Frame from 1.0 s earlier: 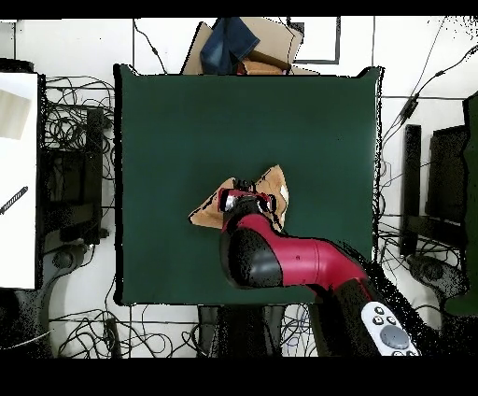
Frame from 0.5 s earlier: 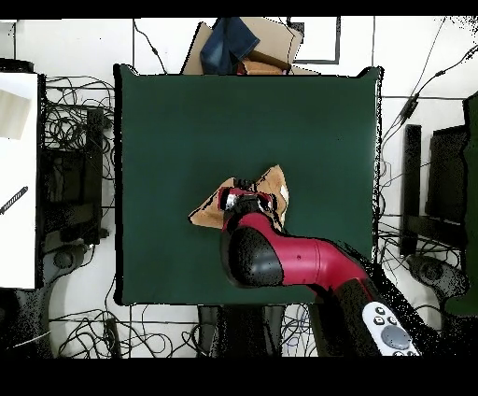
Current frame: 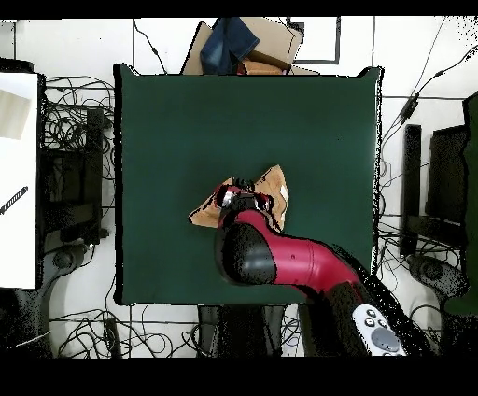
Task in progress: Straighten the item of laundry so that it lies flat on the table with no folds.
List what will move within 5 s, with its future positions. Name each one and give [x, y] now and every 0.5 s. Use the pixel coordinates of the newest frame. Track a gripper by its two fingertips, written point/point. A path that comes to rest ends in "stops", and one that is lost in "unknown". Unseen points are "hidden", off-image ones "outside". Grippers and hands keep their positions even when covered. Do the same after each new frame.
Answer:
gripper: [240, 180]/[240, 180] [231, 193]/[231, 193] [229, 201]/[229, 201] [227, 198]/[238, 208] [231, 198]/[242, 210] [234, 199]/[244, 210] [239, 197]/[248, 208] [227, 197]/[236, 207] [220, 197]/[230, 207] [219, 189]/[229, 199] [226, 186]/[236, 197]

